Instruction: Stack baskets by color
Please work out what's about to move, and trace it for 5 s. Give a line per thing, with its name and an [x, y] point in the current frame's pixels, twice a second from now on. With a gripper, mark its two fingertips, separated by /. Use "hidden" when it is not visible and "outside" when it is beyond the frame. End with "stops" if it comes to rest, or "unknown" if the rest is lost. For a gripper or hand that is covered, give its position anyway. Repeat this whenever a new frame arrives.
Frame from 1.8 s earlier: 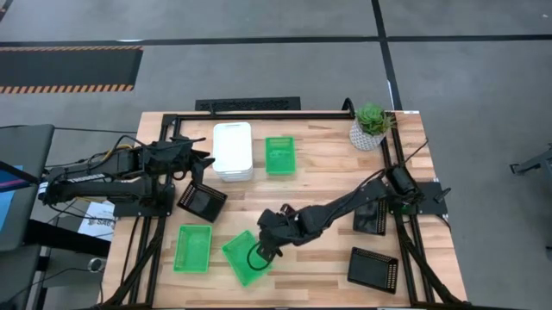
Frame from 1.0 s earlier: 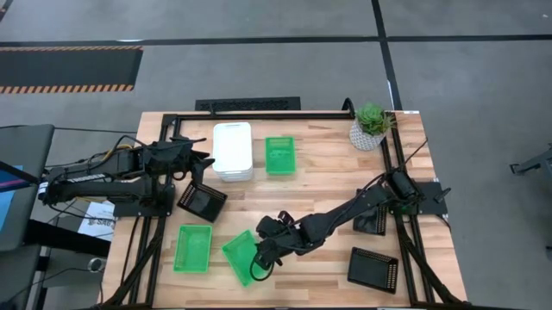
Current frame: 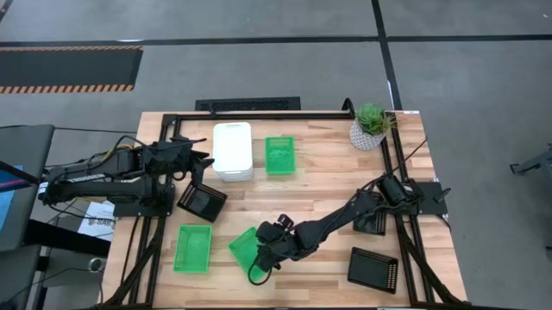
green plastic basket: [253, 254] [254, 243] [270, 197] [284, 152] [279, 152] [277, 156] [279, 157] stops
robot's left gripper: [209, 155]/[213, 160] [209, 155]/[213, 160] [209, 155]/[213, 160] [209, 155]/[213, 160] [208, 154]/[213, 159] [208, 155]/[213, 159] [208, 155]/[213, 159] [209, 156]/[213, 160] [207, 185]/[210, 191] [194, 237]/[196, 243] [193, 238]/[193, 239]
robot's right gripper: [257, 247]/[264, 235] [265, 241]/[266, 240] [282, 185]/[282, 184] [299, 145]/[299, 145] [290, 151]/[290, 151] [285, 150]/[286, 150] [290, 153]/[291, 153] [289, 153]/[295, 152] [281, 146]/[290, 142] [288, 181]/[295, 174] [289, 186]/[295, 180]

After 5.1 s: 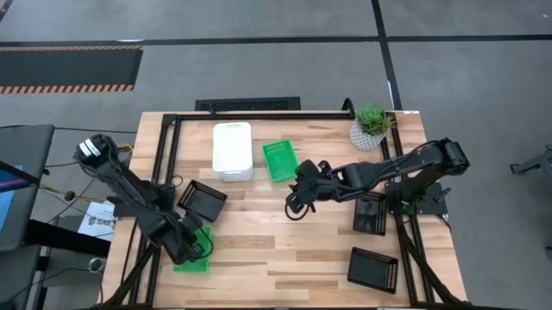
green plastic basket: [193, 248] [235, 241] [249, 236] [250, 235] [253, 236] [258, 237] [269, 237] [278, 241] [285, 219] [287, 193] [283, 176]
robot's left gripper: [195, 238]/[196, 239] [248, 235]/[248, 235] [279, 218]/[279, 218] [221, 201]/[222, 203] [204, 192]/[208, 202] [201, 191]/[205, 202] [201, 189]/[205, 200] [201, 188]/[205, 199] stops
robot's right gripper: [289, 186]/[295, 180] [290, 200]/[296, 194] [295, 217]/[300, 210] [281, 233]/[288, 224] [268, 235]/[280, 229] [266, 235]/[279, 231] [287, 227]/[299, 223] [289, 228]/[294, 226] [294, 210]/[295, 210] [296, 140]/[296, 140] [287, 143]/[287, 142]

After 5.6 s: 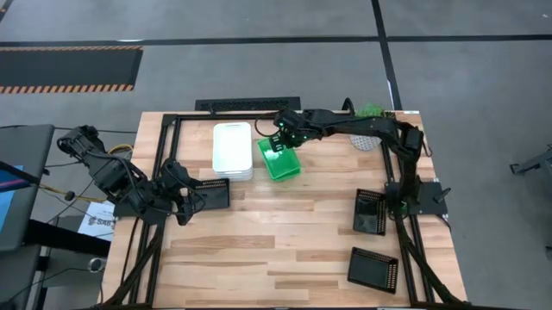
black plastic basket: [370, 212] [370, 212] [370, 212] [370, 212] [370, 212] [370, 212] [370, 212] [363, 210] [347, 195] [334, 173] [325, 168]
robot's right gripper: [285, 142]/[286, 142] [286, 142]/[288, 142] [286, 143]/[289, 142] [284, 145]/[289, 143] [284, 146]/[289, 145] [325, 154]/[331, 151] [344, 193]/[353, 190] [347, 211]/[360, 210] [328, 196]/[337, 194] [310, 170]/[317, 169] [306, 168]/[313, 166]

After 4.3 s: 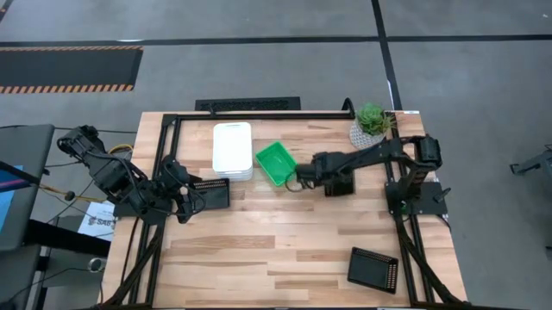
black plastic basket: [338, 176] [329, 170] [319, 164] stops
black plastic basket: [373, 270] [373, 270] [373, 270] [373, 270] [373, 270] [373, 270] [373, 270] [356, 257] [327, 220] [319, 166] [321, 157]
robot's right gripper: [319, 179]/[327, 178] [308, 169]/[315, 167] [315, 174]/[323, 172] [353, 231]/[359, 224] [370, 263]/[378, 251] [373, 260]/[380, 247] [374, 258]/[380, 245] [374, 255]/[375, 254] [336, 218]/[336, 218] [332, 157]/[332, 157] [327, 154]/[327, 153]

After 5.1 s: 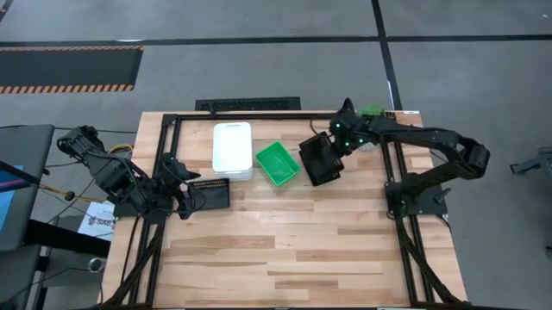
black plastic basket: [209, 195] [209, 195] [209, 195] [209, 195] [209, 195] [209, 195] [209, 195] [212, 203] [213, 205] [212, 204] [224, 210]
robot's left gripper: [200, 176]/[206, 187] [200, 175]/[206, 186] [200, 175]/[206, 186] [200, 175]/[206, 186] [200, 175]/[206, 186] [200, 186]/[205, 196] [205, 193]/[211, 202] [223, 207]/[227, 213] [233, 206]/[235, 210] [223, 199]/[223, 199] [223, 210]/[223, 210]
robot's right gripper: [329, 154]/[329, 154] [330, 159]/[331, 158] [330, 160]/[332, 160] [330, 162]/[333, 161] [326, 163]/[333, 160] [319, 157]/[326, 153] [314, 170]/[320, 164] [312, 182]/[318, 177] [310, 199]/[315, 192] [311, 204]/[316, 196] [312, 206]/[317, 198]

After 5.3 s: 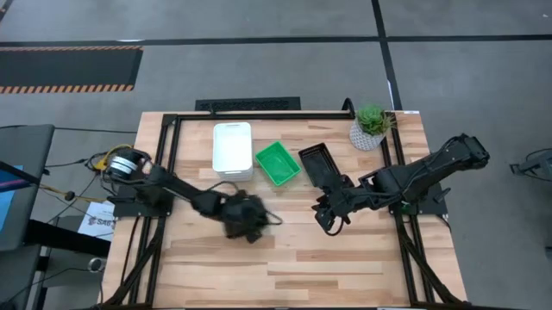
black plastic basket: [244, 220] [269, 220] [288, 218] [288, 209] [288, 201] [295, 188] [321, 163] stops
robot's left gripper: [260, 217]/[260, 217] [281, 208]/[281, 208] [226, 204]/[228, 212] [201, 199]/[208, 213] [197, 196]/[204, 210] [194, 186]/[202, 198] [190, 176]/[197, 187] stops
robot's right gripper: [312, 209]/[317, 201] [315, 216]/[320, 208] [289, 212]/[293, 199] [290, 211]/[289, 197] [294, 207]/[294, 206] [309, 172]/[309, 172] [333, 164]/[333, 164] [331, 166]/[331, 166] [330, 167]/[332, 166] [327, 162]/[333, 160] [323, 152]/[329, 150]

